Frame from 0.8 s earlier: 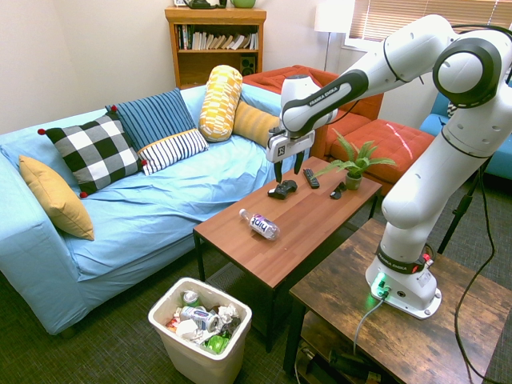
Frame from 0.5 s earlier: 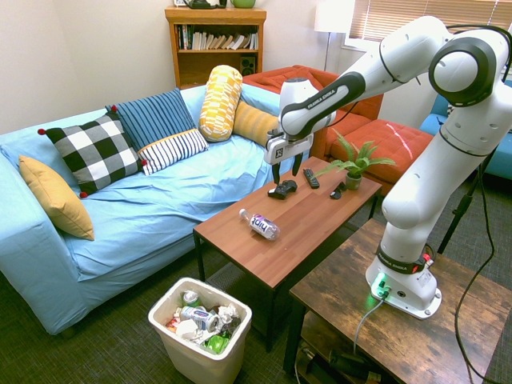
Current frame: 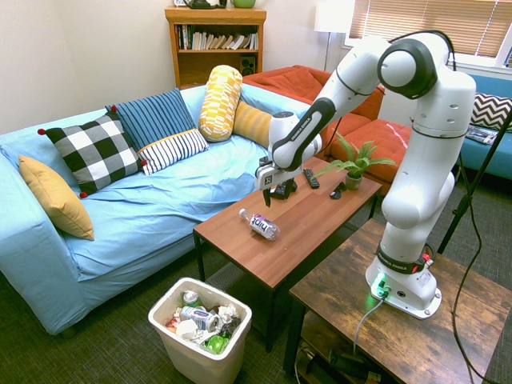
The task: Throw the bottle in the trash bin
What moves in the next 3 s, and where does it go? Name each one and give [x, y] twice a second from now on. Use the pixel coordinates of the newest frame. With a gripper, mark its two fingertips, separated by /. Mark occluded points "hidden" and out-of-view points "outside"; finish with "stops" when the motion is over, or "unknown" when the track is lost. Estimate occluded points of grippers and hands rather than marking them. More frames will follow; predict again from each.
clear plastic water bottle: [261, 225] [261, 225] [261, 225] [261, 225] [252, 231] [228, 247] [214, 256]
robot gripper: [268, 207]/[286, 198] [259, 219]/[276, 211] [256, 225]/[272, 217] [256, 230]/[270, 220] [245, 239]/[258, 228] [220, 254]/[231, 243] [205, 263]/[215, 252]

